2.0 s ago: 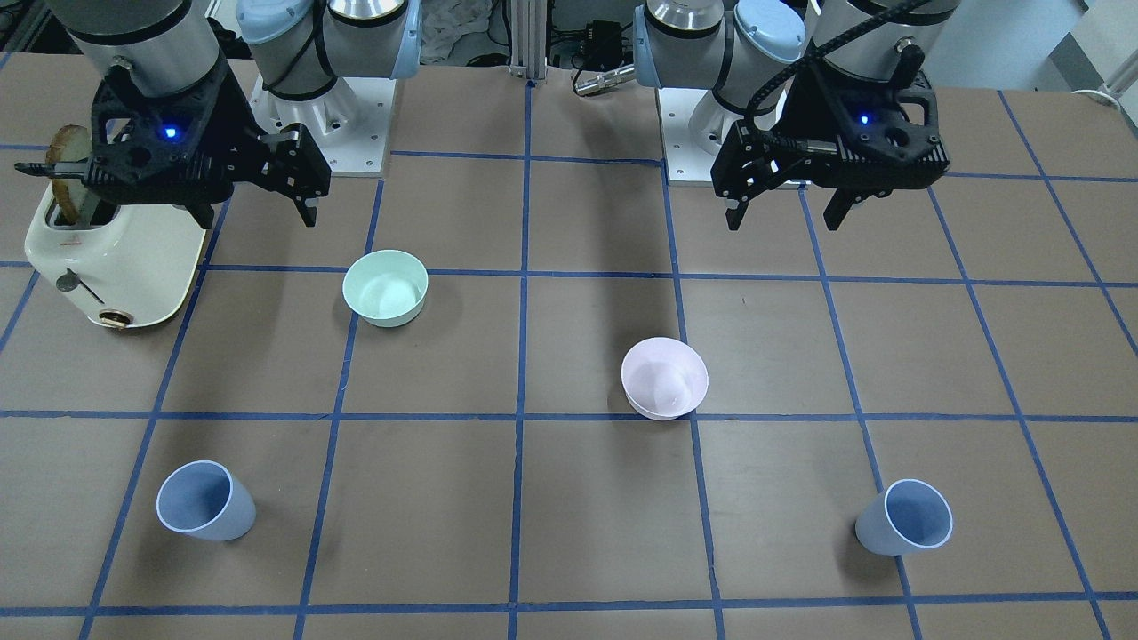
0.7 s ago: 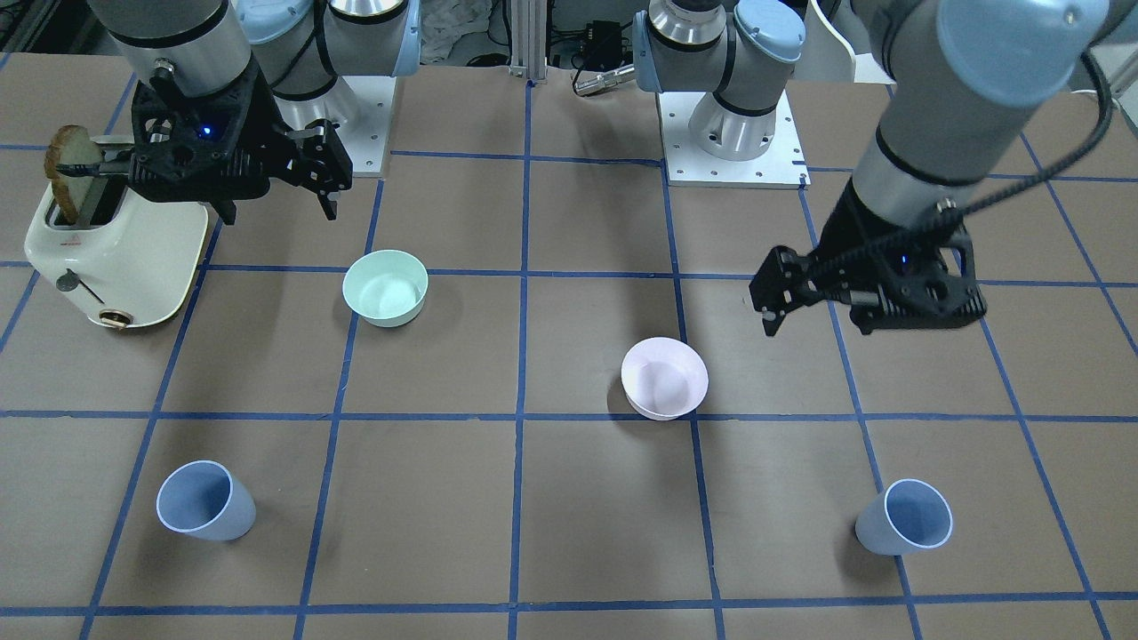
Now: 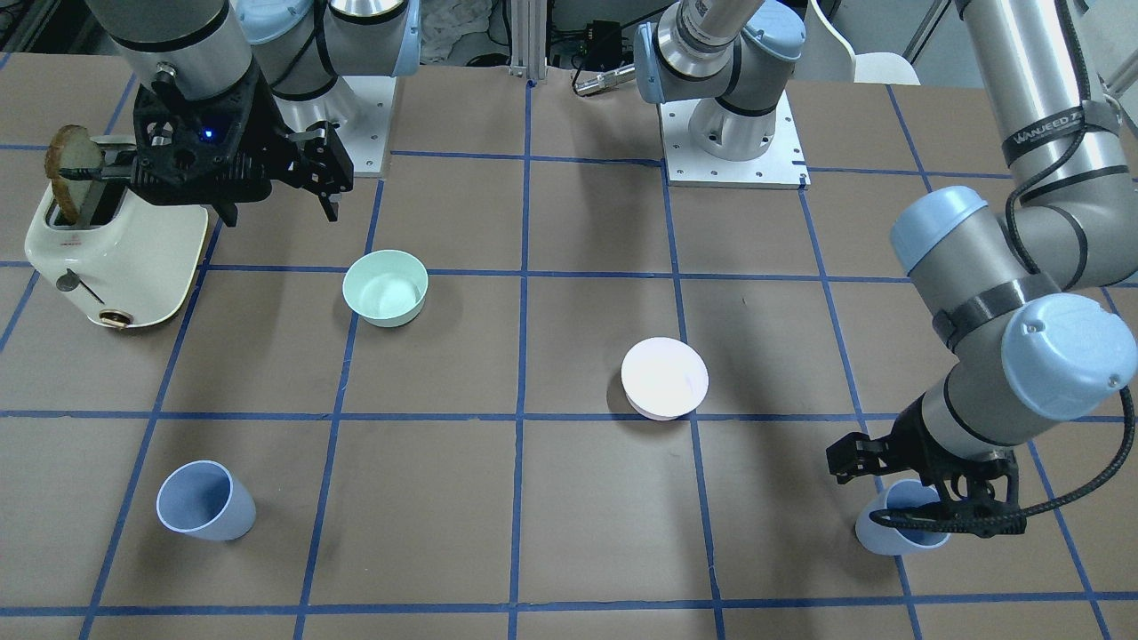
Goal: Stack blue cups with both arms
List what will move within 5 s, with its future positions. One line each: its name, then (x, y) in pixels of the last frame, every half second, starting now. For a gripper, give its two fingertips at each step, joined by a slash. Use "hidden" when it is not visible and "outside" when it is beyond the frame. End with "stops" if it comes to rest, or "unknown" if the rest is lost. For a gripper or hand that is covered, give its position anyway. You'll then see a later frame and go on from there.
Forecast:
blue cup: (903, 517) (903, 517) (902, 511) (901, 504) (890, 494) (768, 417) (646, 340) (571, 303) (533, 286) stops
blue cup: (206, 501) (206, 501) (206, 501) (206, 501) (206, 501) (206, 501) (206, 501) (205, 497) (206, 489) (210, 477) (218, 464)
robot's left gripper: (915, 478)/(838, 476) (922, 510)/(846, 505) (906, 517)/(850, 513) (882, 513)/(879, 513) (854, 457)/(851, 456) (742, 367)/(739, 367) (607, 320)/(604, 320) (525, 284)/(523, 284) (505, 274)/(503, 274) stops
robot's right gripper: (332, 215)/(240, 221) (320, 234)/(229, 238) (273, 324)/(185, 325) (211, 426)/(117, 432) (175, 484)/(84, 491) (182, 484)/(97, 493) (200, 486)/(120, 494) (209, 490)/(142, 497) (184, 492)/(180, 492) (179, 486)/(175, 487) (195, 473)/(191, 474)

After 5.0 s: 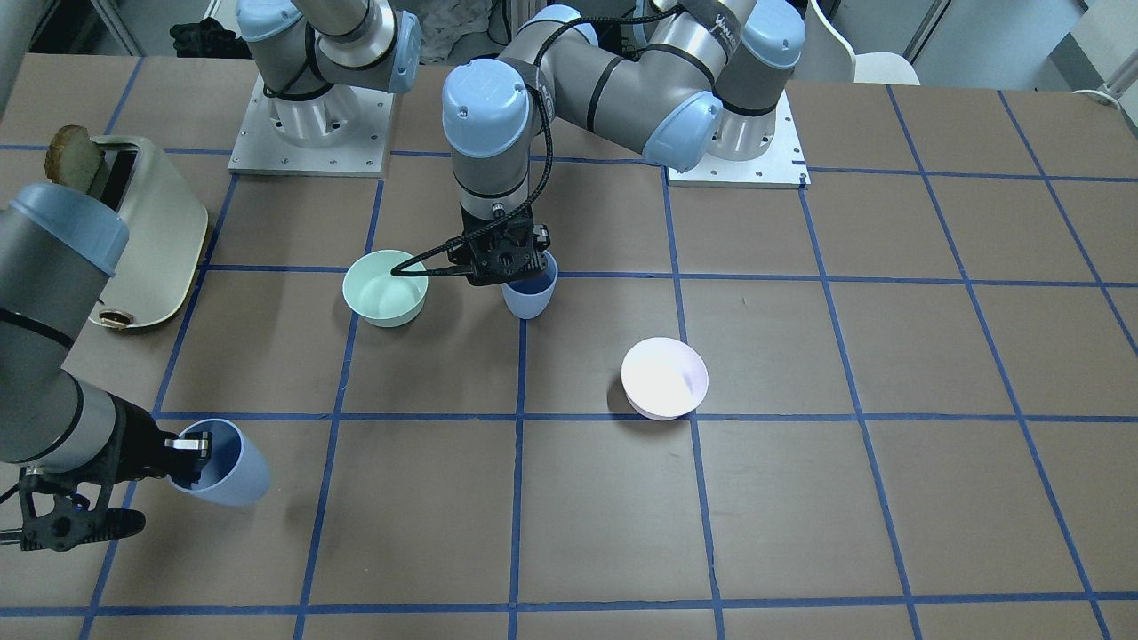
blue cup: (221, 462) (245, 434) (270, 406) (295, 377) (373, 334) (457, 288) (489, 271) (511, 260) stops
robot's left gripper: (502, 278)/(500, 278) (509, 277)/(492, 280) (580, 277)/(510, 288) (707, 244)/(621, 249) (742, 209)/(656, 206) (756, 208)/(671, 207) (764, 209)/(679, 208) stops
robot's right gripper: (198, 472)/(193, 472) (210, 465)/(206, 465) (216, 462)/(212, 463) (263, 404)/(259, 404) (338, 323)/(333, 324) (423, 293)/(419, 294) (462, 267)/(458, 268) (481, 262)/(478, 263) stops

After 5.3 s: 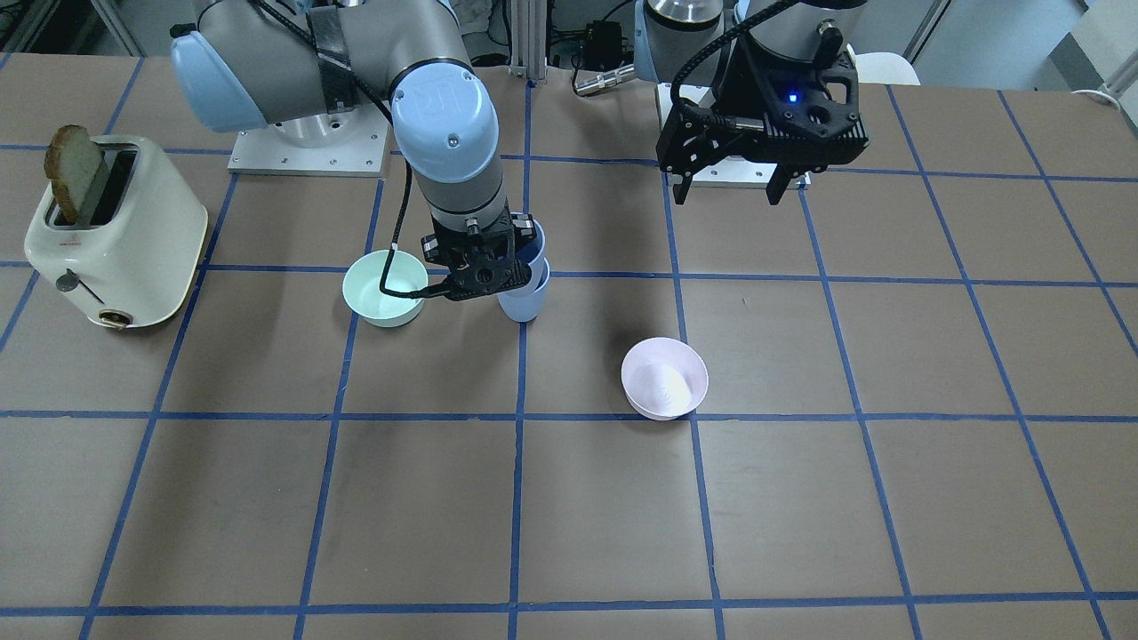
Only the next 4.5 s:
robot's right gripper: (489, 264)/(486, 265) (492, 256)/(489, 257) (490, 252)/(487, 252) (488, 250)/(485, 251) (503, 248)/(470, 256) (482, 260)/(407, 270) (359, 243)/(273, 241) (293, 204)/(203, 194) (308, 183)/(218, 177) (314, 183)/(226, 177)

